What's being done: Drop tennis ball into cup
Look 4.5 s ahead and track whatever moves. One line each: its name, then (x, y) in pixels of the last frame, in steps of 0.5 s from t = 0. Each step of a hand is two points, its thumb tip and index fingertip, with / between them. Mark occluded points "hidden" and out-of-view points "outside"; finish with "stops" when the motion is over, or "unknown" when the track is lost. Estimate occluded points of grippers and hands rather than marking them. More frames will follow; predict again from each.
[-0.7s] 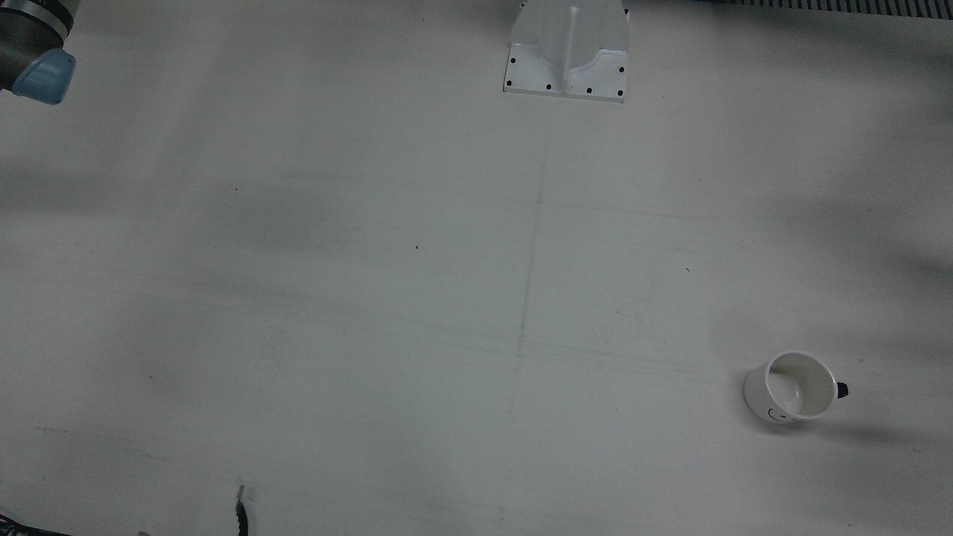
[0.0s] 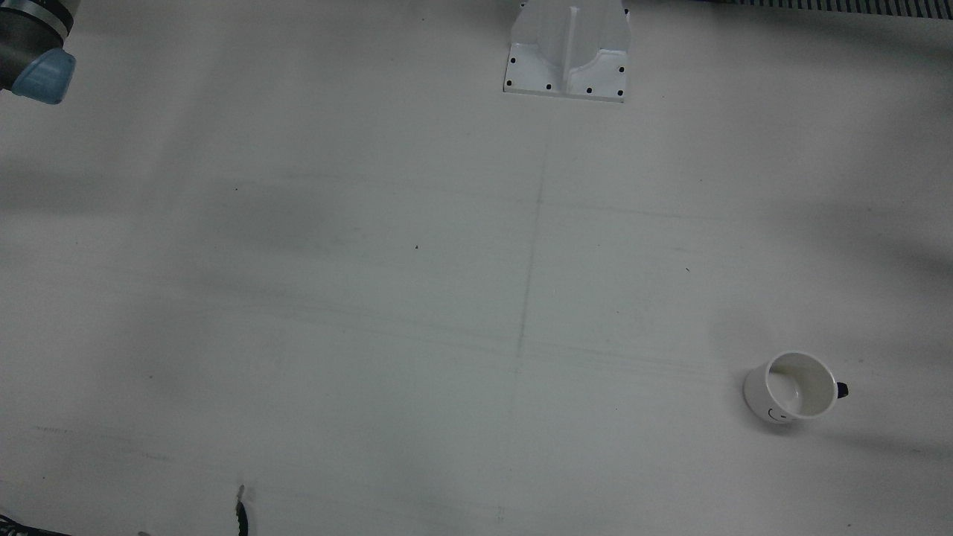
yellow tennis ball: hidden hidden (937, 371) (904, 370) (866, 369) (829, 369) (799, 382) (787, 387) stops
white five-fingered robot hand: outside outside (859, 342)/(870, 433) (830, 341)/(839, 432) (798, 338)/(805, 430) (769, 336)/(774, 429) (798, 320)/(801, 433) outside outside outside

